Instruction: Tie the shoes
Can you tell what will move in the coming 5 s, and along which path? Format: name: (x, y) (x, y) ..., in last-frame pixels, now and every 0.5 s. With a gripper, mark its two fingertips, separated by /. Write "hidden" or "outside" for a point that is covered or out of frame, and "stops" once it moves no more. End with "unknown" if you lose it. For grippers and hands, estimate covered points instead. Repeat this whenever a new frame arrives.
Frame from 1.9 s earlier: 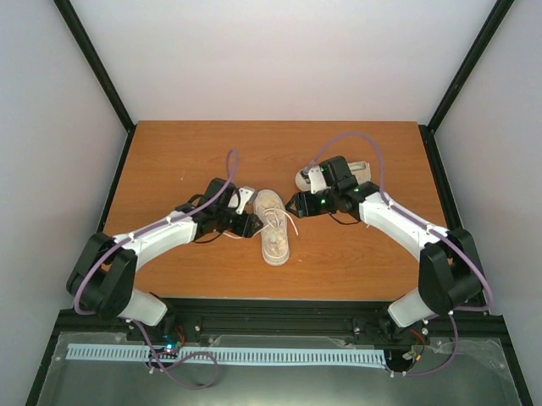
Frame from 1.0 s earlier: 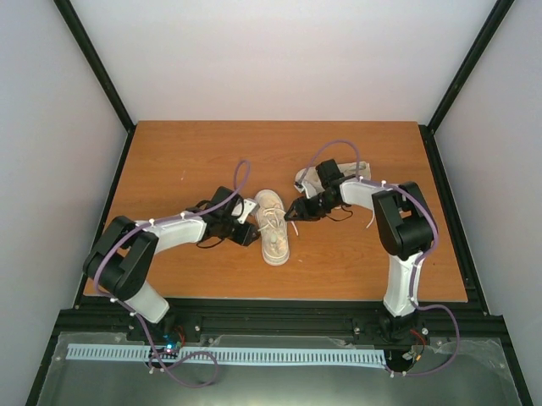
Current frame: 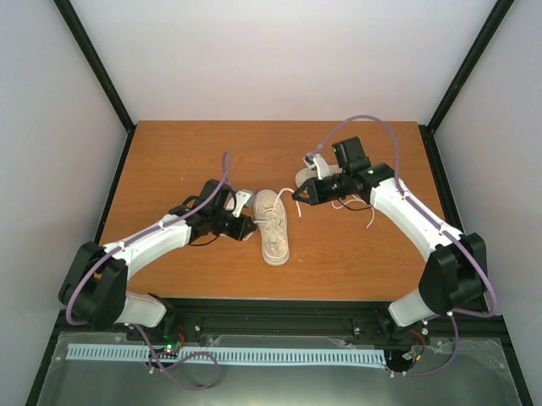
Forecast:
robot's left gripper: (255, 227)/(255, 228) (261, 229)/(261, 229) (249, 239)/(249, 239) (239, 251)/(240, 251) (242, 247)/(242, 248) (241, 247)/(242, 247) (240, 245)/(240, 245) (246, 233)/(247, 233) (253, 228)/(253, 228) (255, 226)/(256, 226) (257, 225)/(258, 225)
robot's right gripper: (293, 197)/(294, 197) (258, 190)/(259, 190) (274, 194)/(283, 191) (241, 201)/(253, 196) (229, 206)/(241, 200) (225, 214)/(233, 207) (237, 195)/(238, 195) (267, 170)/(268, 170) (228, 189)/(232, 189) (262, 201)/(274, 200) (257, 220)/(264, 217)

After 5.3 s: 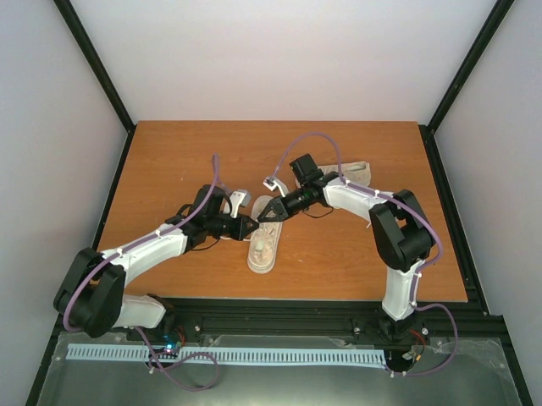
robot's left gripper: (257, 225)/(258, 225) (221, 200)/(243, 198) (206, 209)/(223, 206) (210, 212)/(222, 211) (212, 214)/(212, 214) (244, 214)/(244, 214) (282, 248)/(282, 248) (250, 219)/(265, 224) (251, 218)/(260, 219) (256, 215)/(259, 215) (255, 213)/(255, 213)

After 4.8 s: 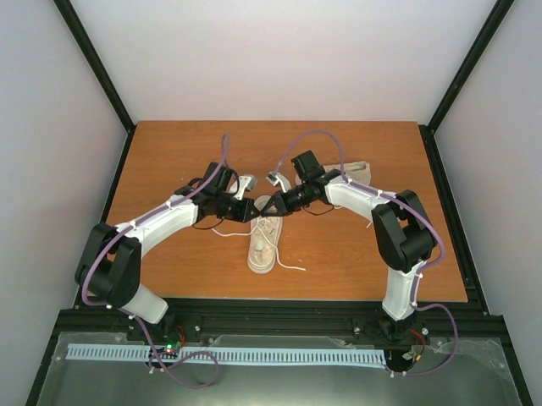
robot's left gripper: (258, 213)/(258, 213) (255, 214)/(255, 214) (254, 216)/(255, 216) (255, 217)/(255, 217) (258, 222)/(258, 222) (251, 242)/(251, 242) (244, 226)/(254, 226) (251, 226)/(258, 225) stops
robot's right gripper: (261, 215)/(262, 215) (267, 226)/(276, 222) (269, 247)/(277, 242) (272, 249)/(273, 248) (277, 221)/(278, 221) (266, 222)/(266, 222) (265, 230)/(266, 230) (267, 234)/(267, 234) stops

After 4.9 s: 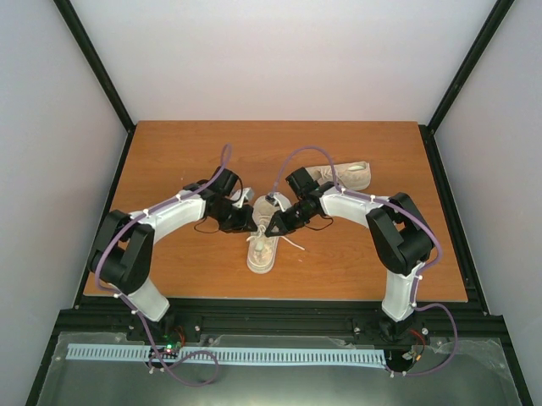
robot's left gripper: (255, 229)/(256, 229) (253, 227)/(253, 227) (253, 226)/(253, 226) (252, 227)/(252, 227) (254, 228)/(254, 228) (254, 237)/(255, 237) (242, 229)/(254, 228) (248, 227)/(254, 225) (249, 230)/(254, 229) (252, 230)/(257, 228) (256, 229)/(258, 228)

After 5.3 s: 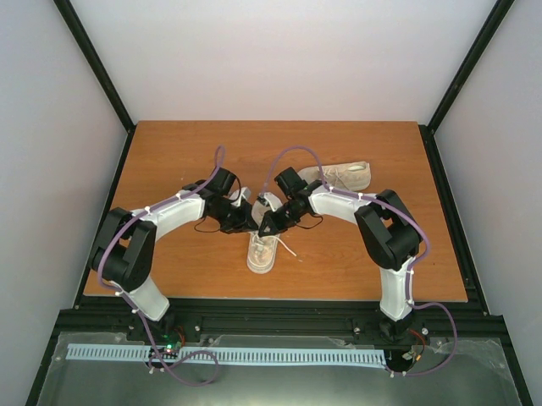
robot's left gripper: (257, 229)/(258, 228) (257, 228)/(257, 228) (256, 228)/(257, 228) (256, 228)/(256, 228) (254, 227)/(254, 227) (248, 225)/(249, 225) (240, 223)/(240, 223) (232, 224)/(233, 224) (226, 227)/(226, 227) (217, 220)/(239, 213) (240, 234)/(259, 227)
robot's right gripper: (259, 235)/(259, 235) (260, 227)/(269, 223) (252, 240)/(264, 228) (253, 246)/(261, 237) (259, 225)/(260, 224) (272, 222)/(272, 222) (280, 228)/(281, 228) (285, 229)/(286, 229) (288, 232)/(289, 232) (286, 225)/(301, 224) (302, 207)/(324, 208)

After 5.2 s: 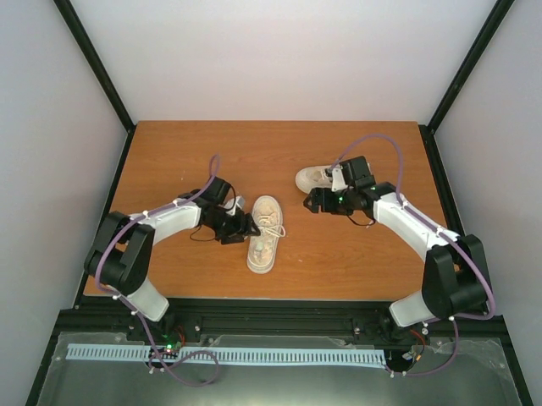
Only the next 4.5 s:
beige lace-up sneaker: (265, 234) (258, 225) (230, 189) stops
beige lace-up sneaker: (334, 178) (334, 178) (334, 178) (323, 185) (312, 192) (304, 198) (313, 201) (322, 204) (328, 208) (326, 211)
robot's left gripper: (244, 240)/(260, 234) (246, 230)/(248, 229) (220, 195)/(223, 193) (200, 184)/(224, 174) (239, 180)/(259, 178) (231, 186)/(253, 183) (233, 192)/(256, 187) (241, 192)/(263, 187) (242, 195)/(264, 186) (234, 190)/(256, 180)
robot's right gripper: (305, 203)/(328, 205) (346, 165)/(370, 174) (358, 166)/(376, 175) (362, 167)/(363, 168) (330, 156)/(331, 156) (340, 193)/(341, 194) (348, 192)/(362, 206) (339, 196)/(365, 208) (330, 177)/(354, 181) (318, 214)/(340, 220)

